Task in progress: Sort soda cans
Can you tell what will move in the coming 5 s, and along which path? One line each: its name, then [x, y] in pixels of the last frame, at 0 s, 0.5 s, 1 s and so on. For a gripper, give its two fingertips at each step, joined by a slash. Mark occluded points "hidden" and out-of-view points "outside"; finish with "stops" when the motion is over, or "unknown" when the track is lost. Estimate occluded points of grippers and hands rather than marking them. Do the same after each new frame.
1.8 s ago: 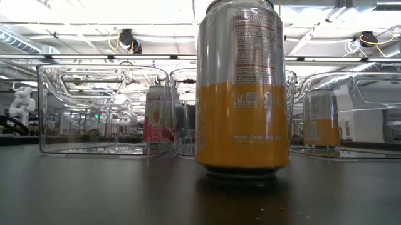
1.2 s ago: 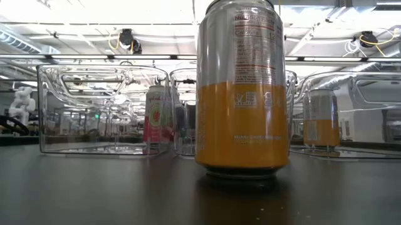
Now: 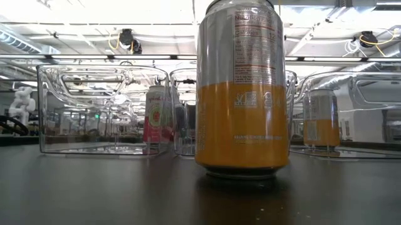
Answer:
robot's right gripper: outside outside outside/[274, 15] outside/[260, 27] [204, 32]/[269, 61] [208, 45]/[269, 70] [203, 43]/[264, 70] [198, 44]/[259, 74] [198, 46]/[265, 77] [202, 43]/[263, 75] [204, 35]/[259, 66]

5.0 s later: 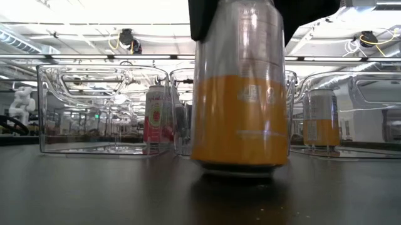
orange and silver soda can: [240, 83] [219, 9] [273, 3] [285, 41] [297, 79] [298, 112] [292, 119] stops
robot's right gripper: [204, 35]/[259, 66] outside outside [298, 29]/[324, 38] [284, 72]/[308, 78] [280, 100]/[303, 102] [269, 100]/[295, 103] [269, 100]/[295, 104] [269, 99]/[295, 103] [266, 96]/[292, 99] [273, 63]/[297, 64]

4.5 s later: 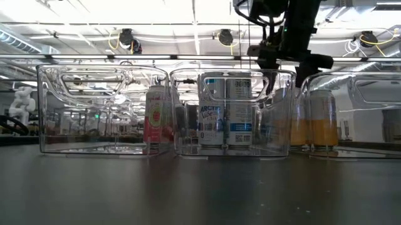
robot's right gripper: [266, 96]/[292, 99] [273, 63]/[297, 64] [296, 22]/[327, 33] outside outside outside outside outside outside outside outside/[372, 41]

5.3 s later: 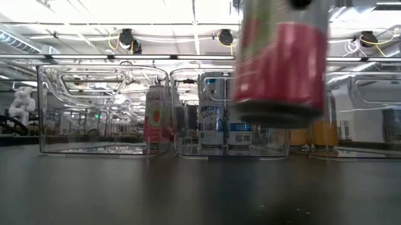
pink and silver Spindrift can: [283, 43] [261, 73] [266, 84] [264, 86] stops
robot's right gripper: [303, 4]/[293, 47] [268, 35]/[276, 71] [259, 32]/[276, 72] [259, 32]/[276, 72] [259, 29]/[274, 72] [256, 22]/[277, 74] outside/[278, 39] outside outside outside outside

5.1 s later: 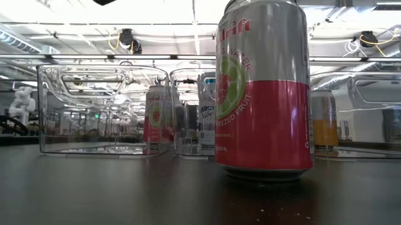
robot's left gripper: outside outside outside outside [218, 13]/outside [210, 20]/outside outside outside outside outside outside

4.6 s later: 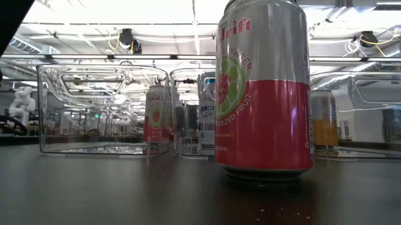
pink and silver Spindrift can: [264, 88] [264, 88] [264, 88] [264, 88] [264, 88] [264, 88] [264, 88] [264, 88] [260, 88] [255, 88] [251, 88]
robot's left gripper: outside outside outside outside outside outside [218, 4]/outside [218, 36]/outside [216, 81]/[309, 26] [218, 85]/[308, 37] [224, 81]/[293, 43]

